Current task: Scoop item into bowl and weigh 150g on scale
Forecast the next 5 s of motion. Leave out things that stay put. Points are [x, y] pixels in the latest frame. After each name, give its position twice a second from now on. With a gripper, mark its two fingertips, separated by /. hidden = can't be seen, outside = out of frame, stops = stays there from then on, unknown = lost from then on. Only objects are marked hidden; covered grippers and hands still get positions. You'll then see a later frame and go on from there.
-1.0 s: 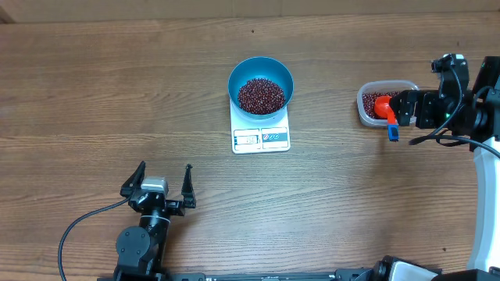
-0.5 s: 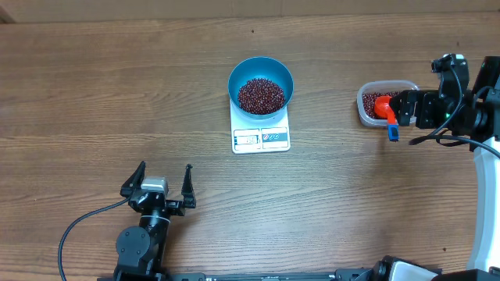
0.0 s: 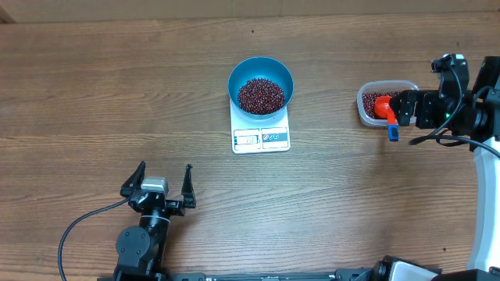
robot's right gripper: [392, 103]/[432, 101] [392, 103]/[433, 100] [388, 103]/[432, 93] [372, 121]/[418, 106] [356, 151]/[399, 137] [353, 156]/[395, 145] [350, 163]/[389, 154] stops

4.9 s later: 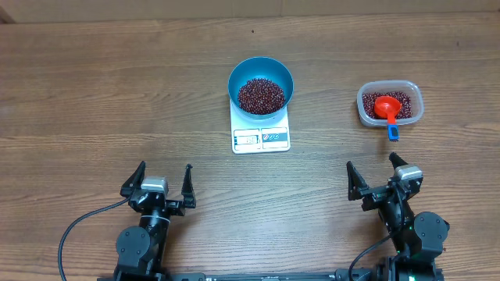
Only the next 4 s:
robot's left gripper: [146, 163]/[188, 167] [146, 163]/[188, 167] [146, 163]/[188, 167] [146, 163]/[188, 167] [131, 165]/[174, 164] [107, 172]/[150, 163] [115, 169]/[158, 163] stops
robot's right gripper: [350, 163]/[389, 154] [350, 163]/[389, 154] [350, 163]/[389, 154] [347, 164]/[386, 154] [330, 172]/[367, 155] stops

